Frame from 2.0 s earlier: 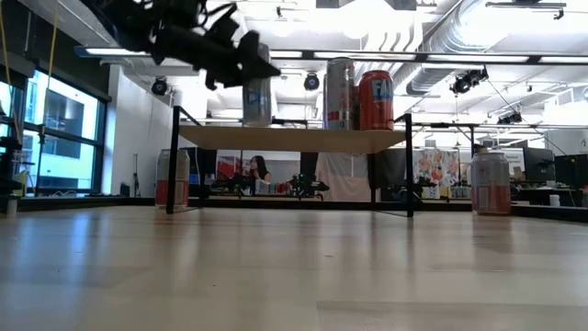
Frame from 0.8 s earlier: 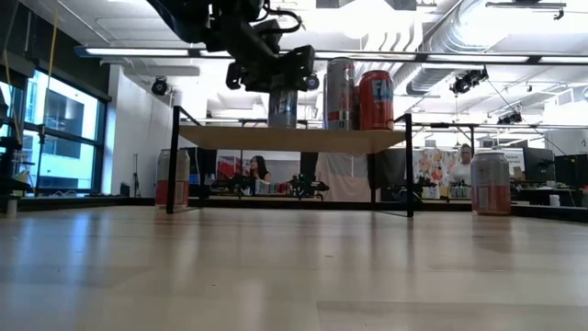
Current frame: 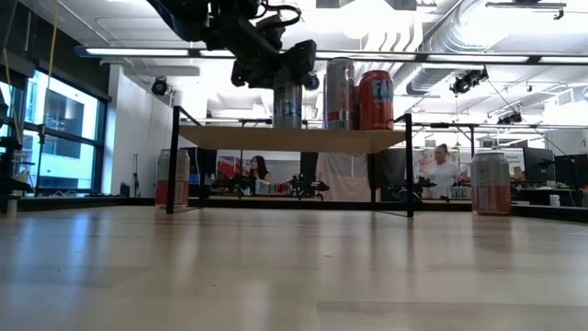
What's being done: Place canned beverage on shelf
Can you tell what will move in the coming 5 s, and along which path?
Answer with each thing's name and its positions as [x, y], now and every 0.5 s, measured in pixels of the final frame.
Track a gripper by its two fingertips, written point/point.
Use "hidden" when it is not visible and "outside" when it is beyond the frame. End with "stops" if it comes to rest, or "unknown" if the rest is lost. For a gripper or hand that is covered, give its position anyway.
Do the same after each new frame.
tall silver energy drink can: [288, 98] [288, 97] [289, 93] [291, 90] [291, 90] [291, 90] [291, 90] [291, 90] [291, 88] [290, 87] [300, 94]
robot's left gripper: [285, 87]/[308, 82] [283, 79]/[312, 74] [280, 62]/[308, 56] [280, 51]/[304, 40] [268, 30]/[279, 3] [268, 56]/[269, 31] [287, 85]/[280, 59] [297, 86]/[289, 64] [300, 84]/[297, 71] [289, 79]/[293, 72] [298, 94]/[304, 87]

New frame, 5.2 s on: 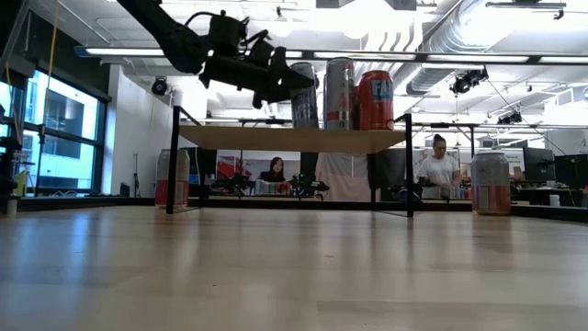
robot's left gripper: [302, 93]/[308, 85] [302, 98]/[309, 91] [302, 97]/[310, 88] [301, 98]/[310, 90] [305, 96]/[315, 87] [297, 98]/[311, 86] [272, 78]/[283, 63] [243, 45]/[246, 19] [223, 38]/[227, 10] outside outside

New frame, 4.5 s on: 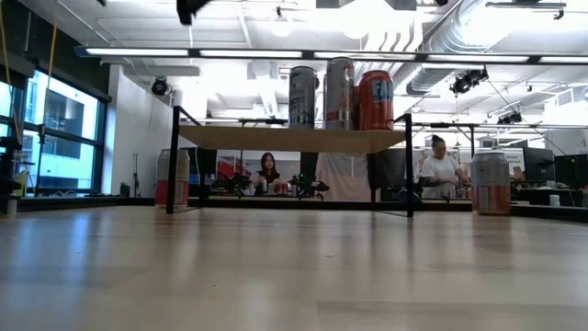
robot's left gripper: outside outside outside outside outside [200, 23]/[200, 23] [200, 27]/[200, 27] stops
robot's right gripper: outside outside outside outside outside outside/[474, 2] outside outside stops

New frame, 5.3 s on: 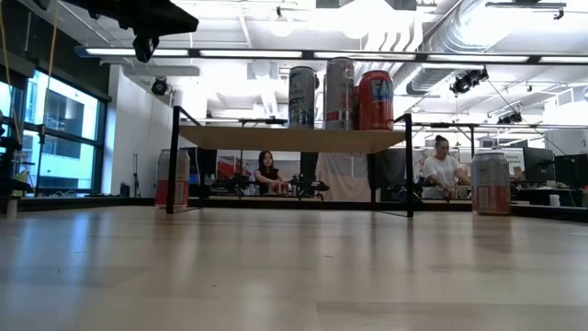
tall silver energy drink can: hidden [577, 14] [441, 13] [331, 9] [299, 2] [292, 5] [287, 8] [284, 16] [264, 36] [244, 56] [233, 71]
robot's left gripper: [197, 28]/[197, 28] [198, 28]/[198, 28] [203, 6]/outside outside outside [298, 27]/outside [290, 40]/outside [285, 43]/[279, 19] [250, 35]/[248, 16] [231, 52]/[237, 39] [238, 91]/[249, 84]
robot's right gripper: outside outside outside outside/[369, 12] outside/[340, 4] outside/[323, 7] outside/[321, 11] outside/[317, 12] outside/[353, 2] [333, 12]/[349, 38] outside/[307, 31]

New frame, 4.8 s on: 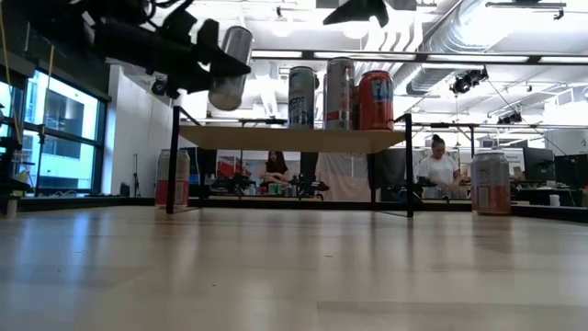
tall silver energy drink can: [231, 68] [236, 76] [241, 83] [243, 86] [244, 86] [242, 86] [238, 87] [236, 88] stops
robot's left gripper: [233, 81]/[243, 72] [242, 100]/[253, 93] [243, 101]/[254, 95] [241, 103]/[253, 99] [244, 101]/[256, 96] [243, 102]/[255, 97] [238, 104]/[257, 98] [233, 102]/[253, 101] [222, 80]/[243, 79] [219, 73]/[236, 64] [207, 54]/[218, 32]
robot's right gripper: outside/[322, 23] [260, 6]/[284, 32] [258, 38]/[260, 39] [259, 46]/[259, 46] [254, 49]/[254, 49] [253, 48]/[253, 48] [245, 47]/[245, 47] [242, 44]/[242, 44] [251, 23]/[251, 23] [270, 19]/[270, 19] [313, 20]/[313, 20]

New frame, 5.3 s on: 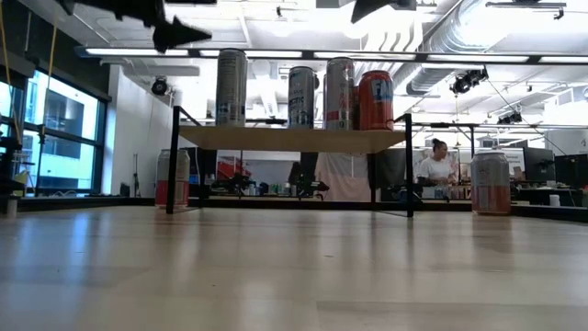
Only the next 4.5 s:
tall silver energy drink can: [231, 88] [231, 88] [231, 88] [231, 88] [231, 88] [231, 88] [232, 88] [233, 88] [235, 87] [244, 84]
robot's left gripper: [213, 37]/[216, 8] [214, 38]/[208, 5] [212, 56]/[213, 27] [214, 61]/[214, 34] [228, 70]/[221, 45] [231, 69]/[219, 43] [241, 70]/[229, 48] [246, 70]/[238, 54] [242, 70]/[242, 60] [241, 64]/[253, 54]
robot's right gripper: [350, 24]/[350, 24] [379, 2]/[379, 2] outside outside outside outside [365, 5]/[365, 5] [365, 3]/[365, 3] [364, 3]/[364, 3] [364, 8]/[364, 8]

